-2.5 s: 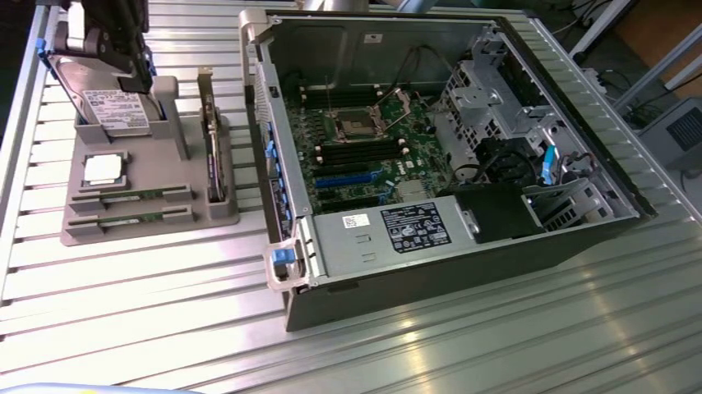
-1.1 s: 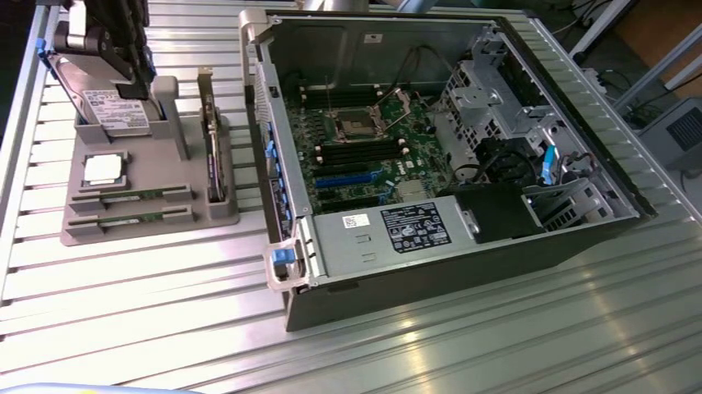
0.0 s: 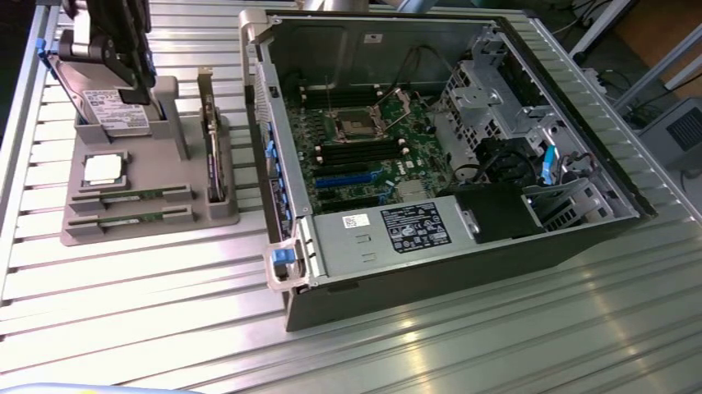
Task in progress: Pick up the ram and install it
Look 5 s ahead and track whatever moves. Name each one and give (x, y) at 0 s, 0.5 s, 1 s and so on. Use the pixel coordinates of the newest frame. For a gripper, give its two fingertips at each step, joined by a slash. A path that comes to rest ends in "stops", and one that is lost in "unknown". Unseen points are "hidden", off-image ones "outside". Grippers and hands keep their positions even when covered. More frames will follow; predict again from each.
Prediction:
black robot gripper: (135, 103)/(142, 85) (136, 105)/(142, 87) (137, 107)/(143, 89) (138, 109)/(144, 91) (139, 111)/(145, 93) (140, 113)/(146, 95) (141, 115)/(146, 98) (142, 118)/(147, 100) (142, 120)/(148, 102) (144, 123)/(149, 106) (145, 125)/(151, 109)

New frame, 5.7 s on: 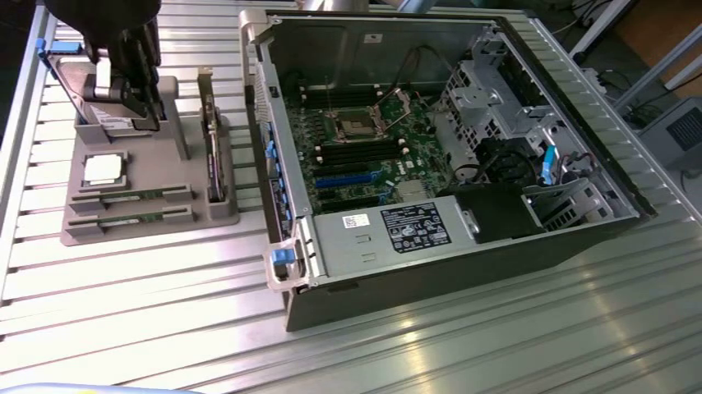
black robot gripper: (147, 129)/(152, 114) (148, 131)/(154, 117) (149, 134)/(154, 118) (150, 136)/(154, 120) (150, 138)/(155, 121) (151, 139)/(155, 123) (151, 140)/(156, 124) (152, 142)/(156, 126) stops

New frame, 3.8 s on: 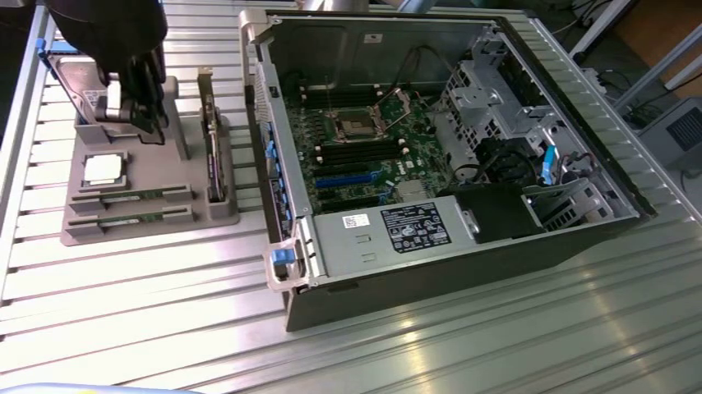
black robot gripper: (152, 143)/(157, 127) (153, 145)/(157, 129) (154, 147)/(158, 130) (155, 148)/(158, 132) (155, 150)/(159, 134) (156, 151)/(159, 135) (157, 154)/(160, 137) (158, 156)/(161, 139) (158, 158)/(162, 141) stops

